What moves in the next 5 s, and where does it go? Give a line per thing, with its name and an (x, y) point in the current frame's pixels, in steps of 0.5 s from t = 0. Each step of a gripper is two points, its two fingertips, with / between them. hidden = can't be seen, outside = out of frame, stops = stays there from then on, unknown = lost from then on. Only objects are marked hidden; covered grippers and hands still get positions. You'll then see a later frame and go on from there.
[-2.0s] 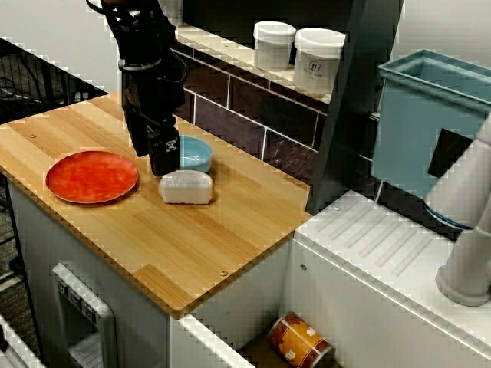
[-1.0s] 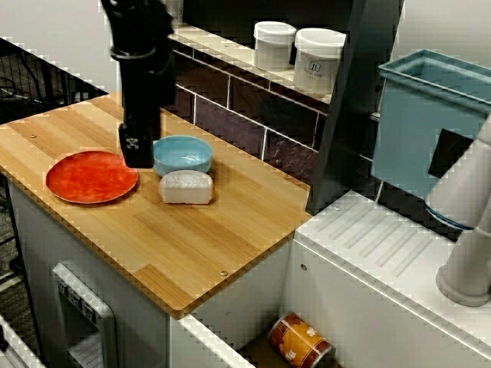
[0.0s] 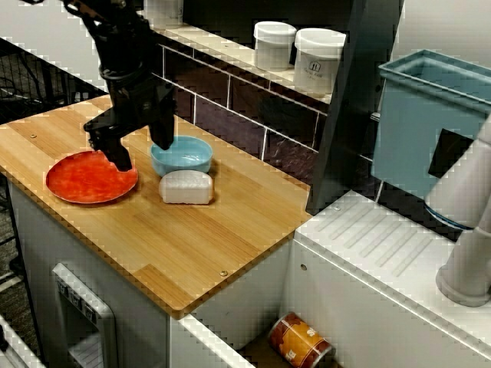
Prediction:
light blue bowl: (182, 156) (182, 156) (182, 156) (182, 156) (182, 156) (174, 149) (161, 136) (129, 131) (104, 114) (94, 119) (84, 123)
black robot gripper: (126, 168)/(165, 147) (131, 161)/(166, 139) (144, 166)/(176, 144) (148, 180)/(176, 155) (153, 185)/(170, 167) (152, 170)/(159, 162) (141, 155)/(147, 148) (110, 151)/(116, 143) (86, 135)/(94, 126) (76, 138)/(89, 125) (65, 140)/(83, 123)

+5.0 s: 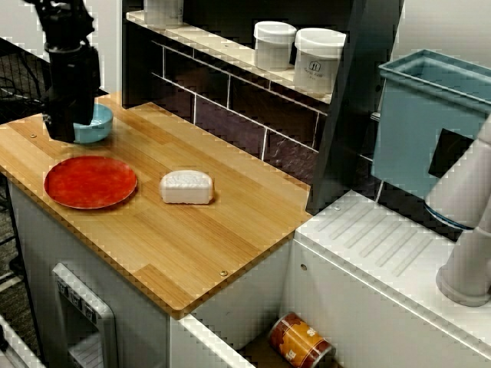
black robot gripper: (65, 140)/(83, 123) (82, 136)/(96, 120) (97, 140)/(104, 123) (140, 149)/(132, 130) (180, 168)/(170, 146) (183, 169)/(171, 147) (183, 173)/(172, 151) (183, 177)/(173, 154) (183, 181)/(173, 158) (187, 186)/(177, 163) (187, 188)/(178, 166)

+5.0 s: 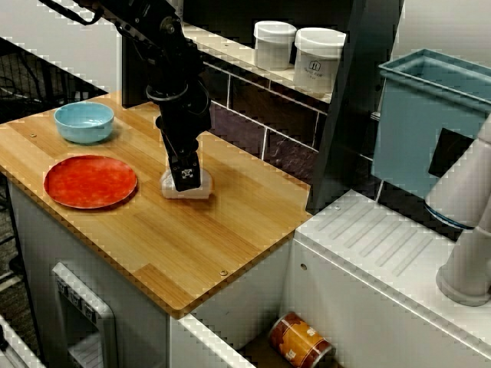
toy salmon sushi: (186, 183) (187, 180) (187, 177) (186, 175) (178, 170) (166, 158) (135, 152) (98, 148) (89, 162) (93, 175) (93, 175)
black robot gripper: (187, 188)/(178, 166) (187, 192)/(178, 169) (184, 186)/(176, 165) (180, 180)/(173, 161) (171, 174)/(164, 156) (157, 162)/(150, 145) (127, 155)/(121, 138) (90, 150)/(86, 133) (81, 164)/(78, 146) (86, 174)/(82, 154) (79, 162)/(78, 141)

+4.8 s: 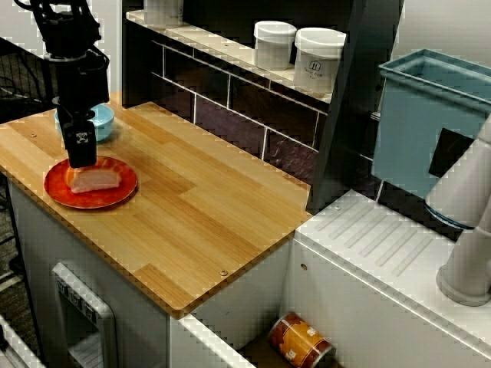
red plate: (91, 182) (91, 182) (91, 182) (91, 182) (91, 182) (91, 182) (94, 182) (107, 184) (130, 191) (165, 199) (210, 215)
toy salmon sushi: (93, 175) (93, 175) (93, 175) (93, 175) (93, 175) (93, 175) (96, 175) (109, 177) (133, 184) (168, 192) (211, 207)
black robot gripper: (83, 165)/(79, 144) (74, 158)/(78, 137) (64, 142)/(86, 127) (51, 155)/(74, 139) (38, 167)/(62, 151) (33, 174)/(58, 157) (37, 178)/(61, 160) (48, 185)/(71, 165) (71, 195)/(93, 174) (105, 208)/(125, 185) (144, 227)/(163, 199)

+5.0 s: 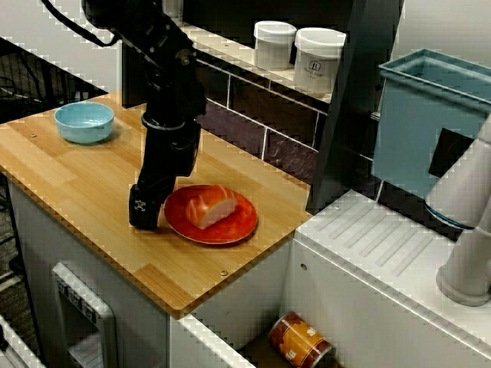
toy salmon sushi: (211, 207) (214, 207) (214, 207) (214, 207) (214, 207) (214, 207) (214, 207) (211, 202) (206, 195) (196, 178) (160, 129)
black robot gripper: (144, 227)/(163, 199) (138, 214)/(156, 192) (141, 201)/(146, 178) (165, 189)/(155, 167) (186, 192)/(169, 172) (204, 198)/(183, 179) (222, 205)/(196, 187) (225, 207)/(199, 189) (220, 206)/(195, 186) (208, 194)/(186, 174) (170, 143)/(150, 124)

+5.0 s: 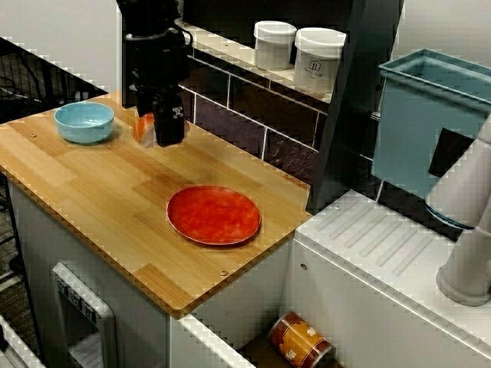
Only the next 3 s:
toy salmon sushi: (160, 129) (130, 130) (136, 148) (138, 165) (137, 176) stops
black robot gripper: (170, 143)/(150, 124) (138, 144)/(120, 125) (143, 163)/(127, 143) (145, 180)/(129, 159) (145, 190)/(128, 165) (139, 179)/(123, 158) (133, 167)/(119, 151)

